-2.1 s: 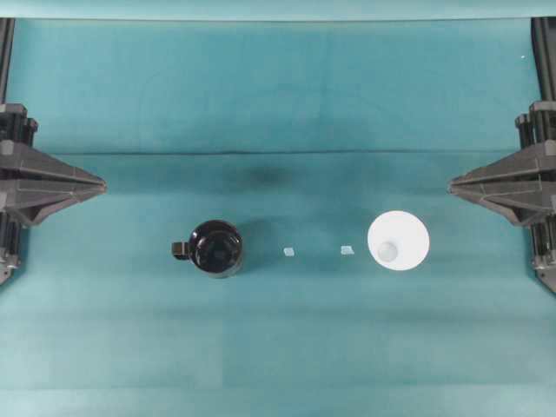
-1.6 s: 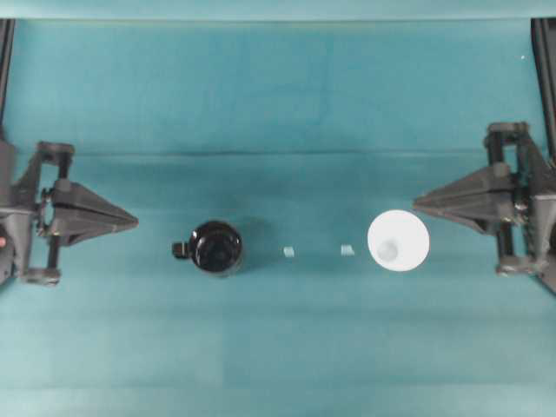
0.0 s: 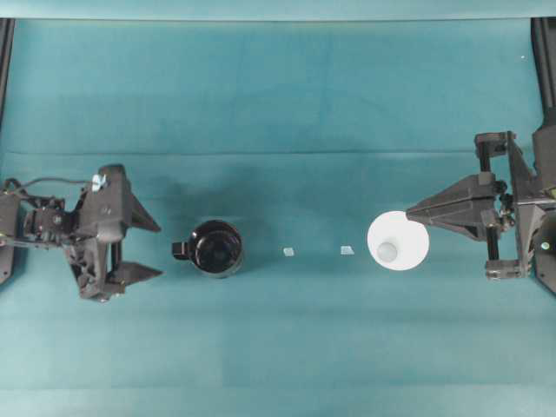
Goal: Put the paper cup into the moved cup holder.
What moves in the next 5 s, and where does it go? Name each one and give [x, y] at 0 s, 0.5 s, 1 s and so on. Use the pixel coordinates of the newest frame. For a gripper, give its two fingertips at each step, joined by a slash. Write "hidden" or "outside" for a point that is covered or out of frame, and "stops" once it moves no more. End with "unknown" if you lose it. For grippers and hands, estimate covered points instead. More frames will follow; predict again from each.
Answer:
black cup holder with handle: [214, 249] [214, 249] [214, 249] [214, 249] [214, 249] [216, 248] [232, 244] [263, 238] [288, 233] [291, 235] [291, 237]
robot's left gripper: [159, 226]/[160, 279] [176, 224]/[178, 276] [184, 225]/[186, 277] [191, 228]/[193, 276] [189, 236]/[191, 268] [189, 247]/[189, 259] [203, 245]/[202, 257] [230, 231]/[229, 244] [260, 230]/[259, 242] [263, 233]/[263, 245] [263, 235]/[262, 247]

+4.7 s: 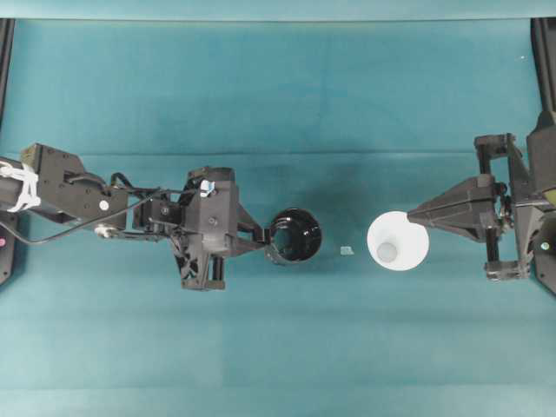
robot's left gripper: [264, 234]/[263, 246] [263, 235]/[262, 247] [262, 227]/[261, 257] [260, 218]/[259, 267] [233, 215]/[232, 264] [207, 215]/[207, 265] stops
robot's right gripper: [415, 215]/[415, 211] [415, 215]/[415, 211] [416, 216]/[416, 212] [417, 217]/[417, 213] [420, 216]/[421, 211] [398, 244]/[416, 195] [403, 230]/[429, 178] [405, 229]/[435, 182] [395, 243]/[426, 199] [387, 247]/[417, 205] [400, 227]/[403, 223]

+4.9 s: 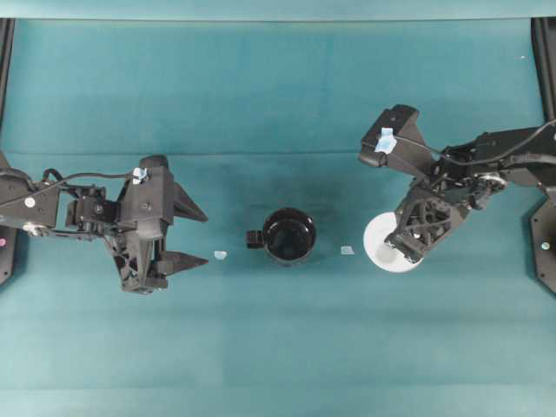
white paper cup: [394, 242] [366, 226] [338, 209] [306, 210] [293, 222] [290, 226] [290, 230] stops
robot's right gripper: [399, 229]/[404, 222] [409, 222]/[409, 222] [367, 194]/[367, 194] [321, 186]/[322, 186] [304, 201]/[304, 201] [300, 203]/[300, 203] [301, 209]/[301, 209] [301, 211]/[301, 211] [297, 215]/[302, 207] [287, 231]/[312, 191] [292, 228]/[316, 186]

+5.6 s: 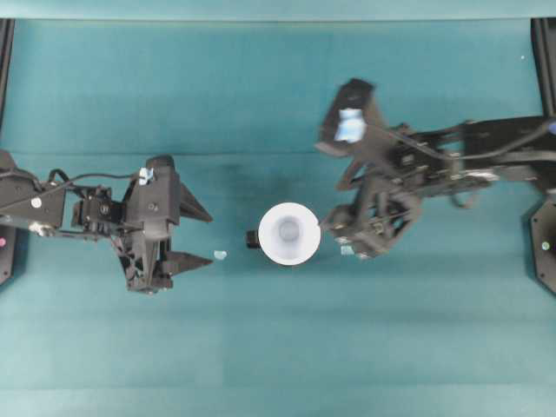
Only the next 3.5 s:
robot's right gripper: [323, 229]/[344, 186] [357, 228]/[374, 183] [368, 231]/[381, 183] [370, 236]/[379, 186] stops

